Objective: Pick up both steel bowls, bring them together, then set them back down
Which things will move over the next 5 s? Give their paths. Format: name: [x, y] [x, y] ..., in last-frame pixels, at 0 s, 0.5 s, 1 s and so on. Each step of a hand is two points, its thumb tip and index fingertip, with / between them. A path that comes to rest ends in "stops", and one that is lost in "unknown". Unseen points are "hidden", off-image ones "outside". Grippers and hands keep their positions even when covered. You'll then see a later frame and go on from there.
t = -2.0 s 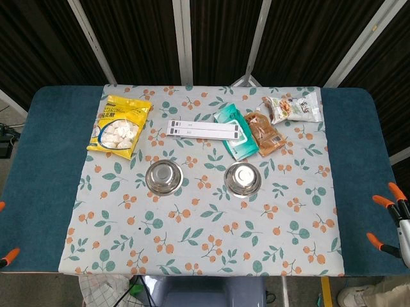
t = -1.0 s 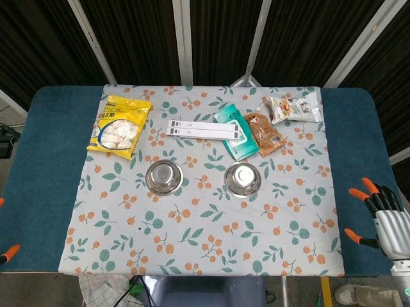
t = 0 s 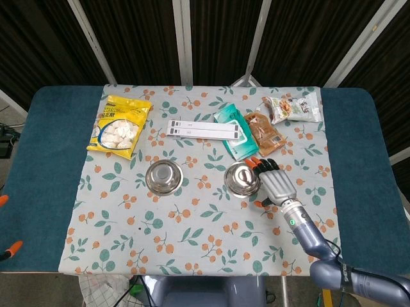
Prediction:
steel bowl: [243, 179] [243, 179] [243, 180] [240, 185] [248, 177] [277, 167] [299, 160] [312, 157] stops
left robot hand: [22, 242]/[8, 197] [24, 241]/[10, 196] [24, 239]/[10, 194] [37, 234]/[29, 189] [79, 210]/[86, 171] [120, 201]/[132, 162] [154, 196]/[168, 160] [166, 197]/[178, 161] [166, 197]/[178, 163] [165, 199]/[176, 168] [162, 196]/[171, 171]
right robot hand: [254, 202]/[245, 160] [242, 201]/[232, 163] [242, 196]/[231, 162] [238, 200]/[230, 170] [247, 194]/[240, 161] [273, 185]/[270, 149] [294, 178]/[293, 141] [304, 175]/[305, 137] [307, 175]/[309, 137] stops

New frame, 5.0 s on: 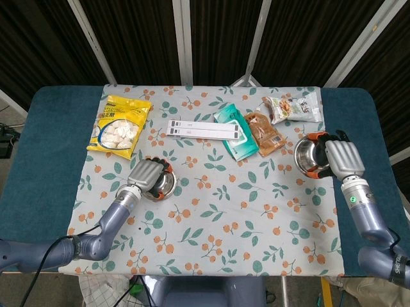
steel bowl: [158, 183] [161, 177] [171, 159] [160, 142] [174, 146] [184, 156] [190, 158] [183, 153] [192, 158] [183, 153] [160, 149]
steel bowl: [315, 155] [316, 151] [299, 140] [268, 139] [236, 149] [219, 158] [209, 161] [216, 158] [212, 162] [225, 155] [249, 155]
left robot hand: [162, 196]/[171, 171] [168, 188]/[173, 163] [175, 169]/[177, 140] [164, 156]/[162, 122] [177, 164]/[176, 129] [188, 171]/[187, 135] [193, 173]/[191, 138] [187, 169]/[184, 134] [195, 175]/[193, 139] [187, 169]/[184, 133] [167, 164]/[165, 132]
right robot hand: [306, 174]/[308, 136] [308, 168]/[312, 131] [291, 157]/[299, 119] [264, 155]/[265, 116] [234, 167]/[230, 127] [217, 174]/[213, 135] [206, 179]/[202, 140] [213, 174]/[210, 136] [209, 179]/[205, 141] [222, 172]/[220, 134] [247, 172]/[243, 135]

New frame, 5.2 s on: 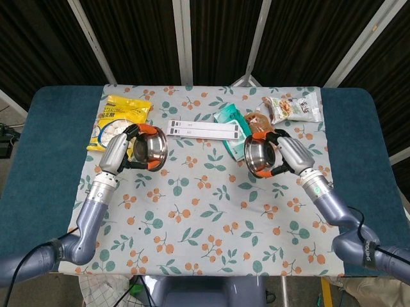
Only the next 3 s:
steel bowl: [151, 148] [141, 163] [145, 172] [149, 175] [154, 178] stops
steel bowl: [259, 155] [265, 165] [264, 171] stops
left robot hand: [159, 162]/[156, 132] [151, 172]/[148, 146] [155, 179]/[152, 155] [159, 180]/[157, 149] [163, 178]/[162, 136] [116, 168]/[110, 122] [61, 191]/[51, 145]
right robot hand: [258, 173]/[253, 136] [264, 182]/[256, 149] [264, 188]/[254, 157] [263, 188]/[254, 154] [263, 185]/[256, 145] [302, 153]/[312, 107] [331, 166]/[343, 117]

